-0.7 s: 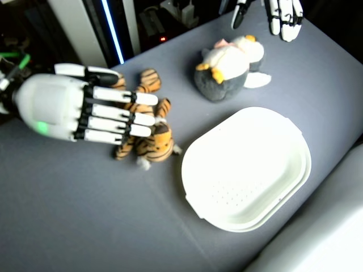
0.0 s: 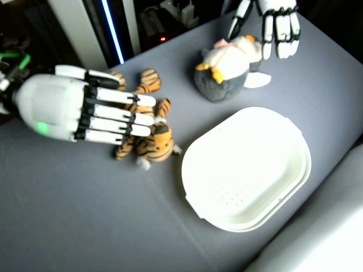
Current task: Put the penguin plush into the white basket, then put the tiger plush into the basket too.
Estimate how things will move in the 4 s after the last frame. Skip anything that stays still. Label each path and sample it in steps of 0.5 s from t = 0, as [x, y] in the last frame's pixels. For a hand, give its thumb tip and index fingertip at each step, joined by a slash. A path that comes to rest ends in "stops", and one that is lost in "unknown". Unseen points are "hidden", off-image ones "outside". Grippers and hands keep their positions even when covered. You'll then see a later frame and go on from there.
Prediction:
gray and white penguin plush: [229, 69] [245, 70] [262, 71] [268, 85] [272, 103] [275, 121] [276, 125] stops
orange striped tiger plush: [145, 120] [145, 120] [145, 120] [145, 120] [145, 120] [145, 120] [164, 138] [189, 162] [204, 176]
left robot hand: [120, 83]/[155, 102] [120, 85]/[155, 104] [120, 87]/[155, 106] [122, 87]/[155, 99] [124, 87]/[156, 89] [126, 86]/[157, 80] [149, 104]/[177, 98] [178, 126]/[202, 123] [196, 139]/[217, 138]
right robot hand: [230, 39]/[266, 58] [250, 36]/[284, 58] [270, 33]/[301, 58] [269, 35]/[305, 51] [262, 39]/[305, 41] [255, 42]/[305, 32] [250, 42]/[300, 31] [246, 41]/[294, 33] [243, 40]/[290, 33]

